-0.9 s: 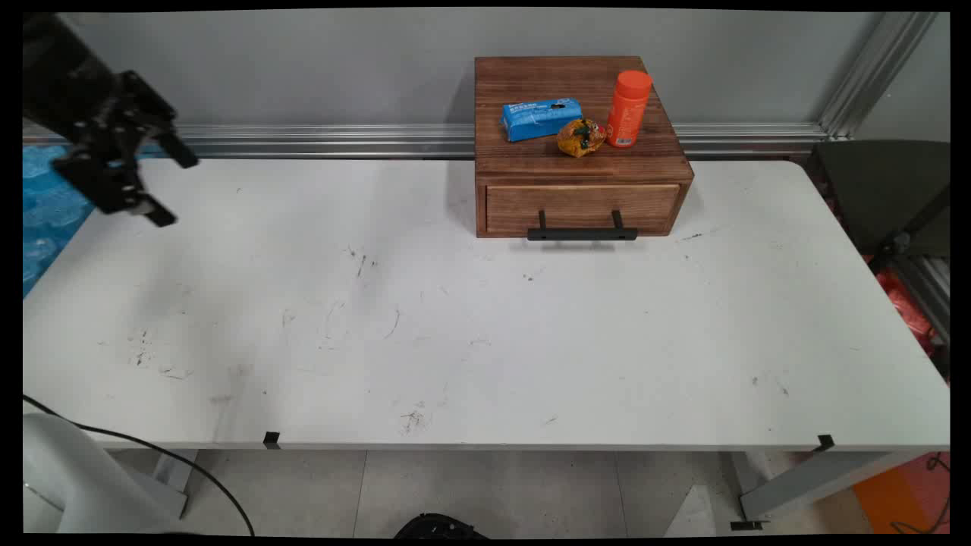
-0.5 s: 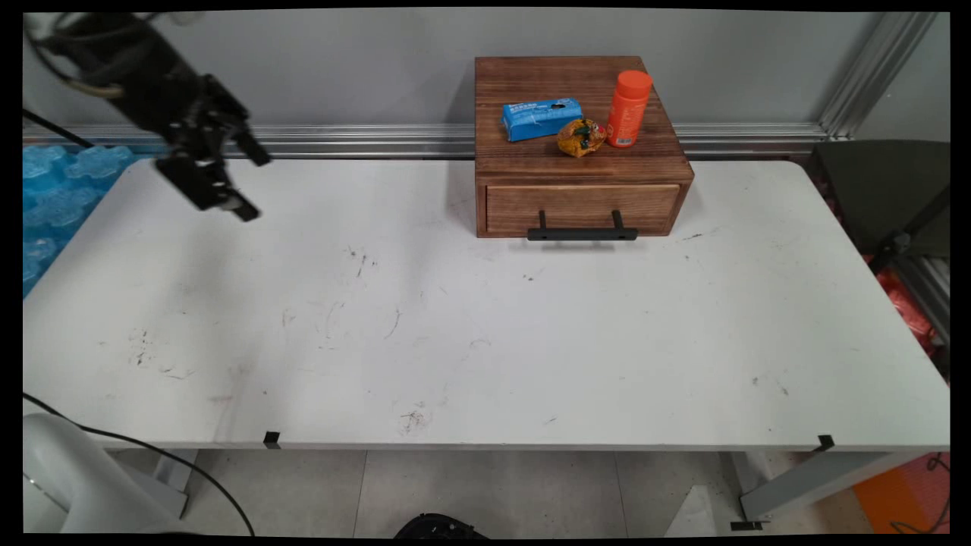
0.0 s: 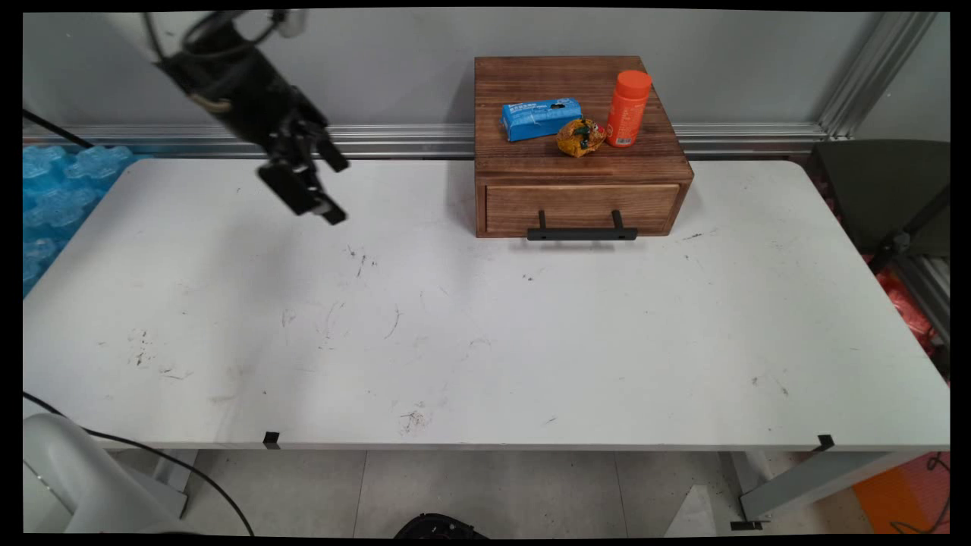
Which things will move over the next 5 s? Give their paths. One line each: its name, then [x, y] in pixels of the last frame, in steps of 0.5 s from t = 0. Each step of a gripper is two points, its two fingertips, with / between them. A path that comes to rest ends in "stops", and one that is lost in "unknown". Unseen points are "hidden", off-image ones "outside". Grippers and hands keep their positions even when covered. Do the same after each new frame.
wooden drawer with black handle: [577, 167] [577, 167] [577, 167] [577, 167] [577, 167] [577, 167] [577, 167] [578, 172] [581, 186] [584, 202] [587, 222]
black robot gripper: [337, 218]/[341, 167] [403, 223]/[401, 170] [466, 231]/[460, 179] [506, 242]/[498, 191] [547, 253]/[537, 203] [572, 265]/[561, 214] [583, 278]/[571, 224] [588, 291]/[576, 235] [589, 312]/[578, 254] [591, 336]/[579, 274] [596, 367]/[584, 300]

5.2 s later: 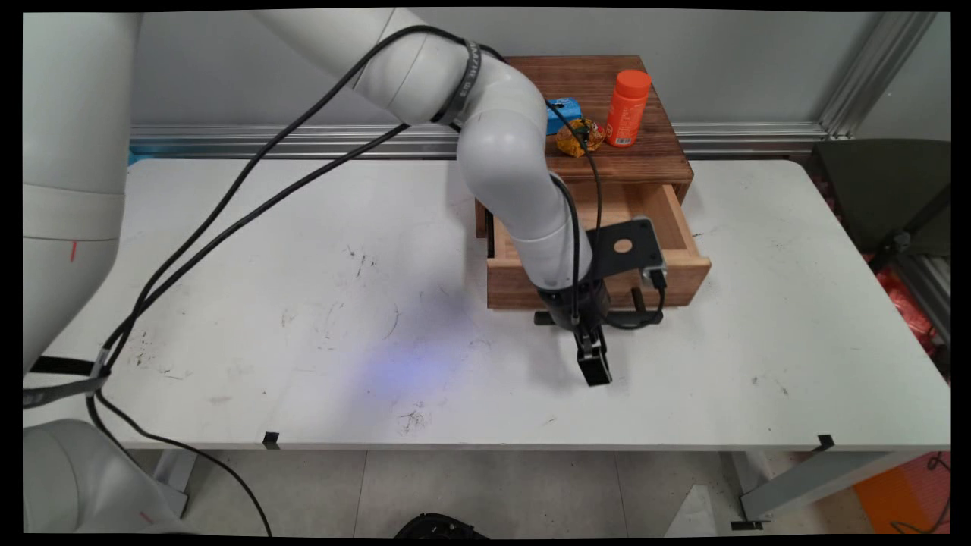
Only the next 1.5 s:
wooden drawer with black handle: [589, 231] [593, 250] [597, 269] [599, 282]
black robot gripper: [598, 379]/[586, 311] [599, 410]/[587, 337] [600, 441]/[588, 363] [601, 461]/[589, 381]

